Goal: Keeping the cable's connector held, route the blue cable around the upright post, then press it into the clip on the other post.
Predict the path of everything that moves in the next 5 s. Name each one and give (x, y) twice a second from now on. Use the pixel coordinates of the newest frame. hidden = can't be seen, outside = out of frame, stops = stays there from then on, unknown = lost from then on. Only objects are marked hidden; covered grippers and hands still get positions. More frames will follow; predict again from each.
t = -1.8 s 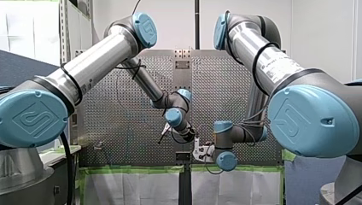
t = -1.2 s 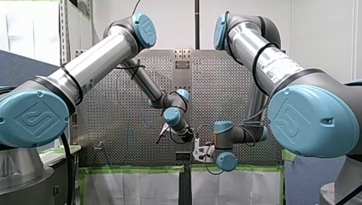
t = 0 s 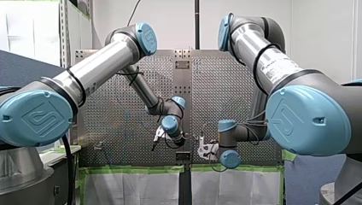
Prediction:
thin blue cable: (153, 135) (154, 135) (155, 135) (156, 136) (157, 136) (158, 136) (159, 136) stops
robot's right gripper: (215, 146) (219, 146) (224, 145) (223, 145) (226, 142) (232, 143) (236, 144) (237, 143) (239, 141) (241, 139) (239, 135)

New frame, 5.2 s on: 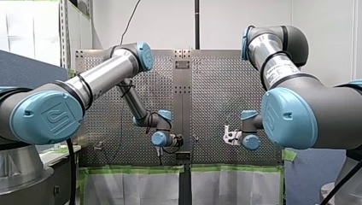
robot's left gripper: (182, 142) (181, 143) (189, 144) (189, 143) (191, 140) (192, 140) (192, 140) (195, 139) (196, 139) (196, 139) (193, 127)

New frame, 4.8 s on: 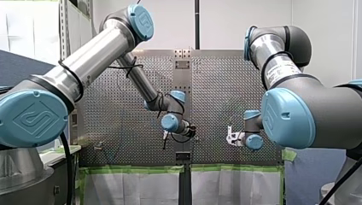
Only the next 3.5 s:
robot's left gripper: (195, 133) (191, 120) (186, 110) (181, 106) (174, 102) stops

